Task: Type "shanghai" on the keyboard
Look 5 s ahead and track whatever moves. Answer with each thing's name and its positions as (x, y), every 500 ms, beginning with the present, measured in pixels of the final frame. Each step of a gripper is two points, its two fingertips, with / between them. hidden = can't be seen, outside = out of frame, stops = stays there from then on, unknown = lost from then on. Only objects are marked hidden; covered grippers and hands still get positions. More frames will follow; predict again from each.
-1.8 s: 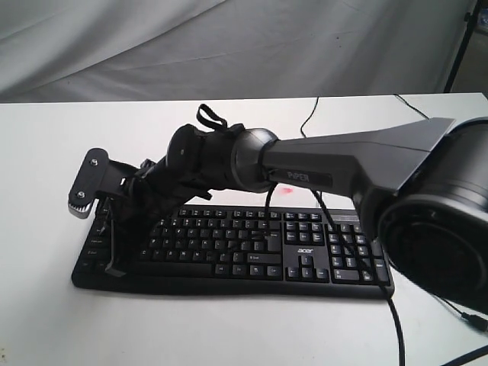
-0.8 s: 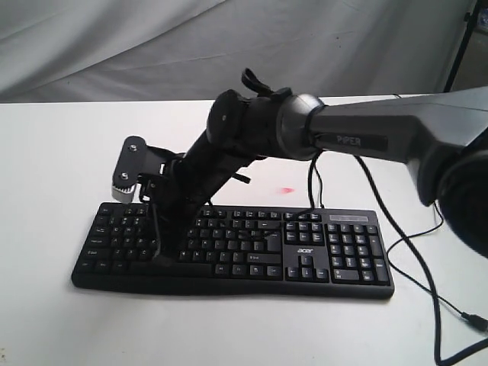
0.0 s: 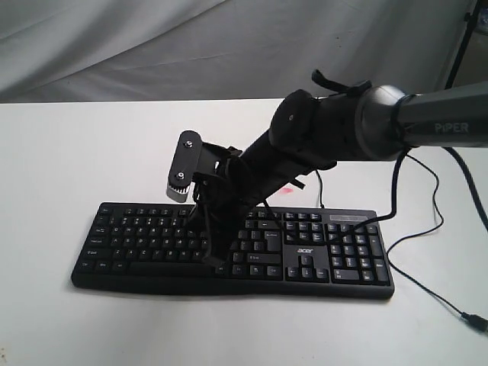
robot's right gripper: (191, 228)/(191, 228) (192, 223)/(192, 223) (192, 229)/(192, 229) (195, 229)/(195, 229) (198, 233)/(198, 233) (198, 233)/(198, 233) (199, 235)/(199, 235) (194, 225)/(194, 225) (193, 223)/(193, 223) (177, 166)/(177, 166) outside

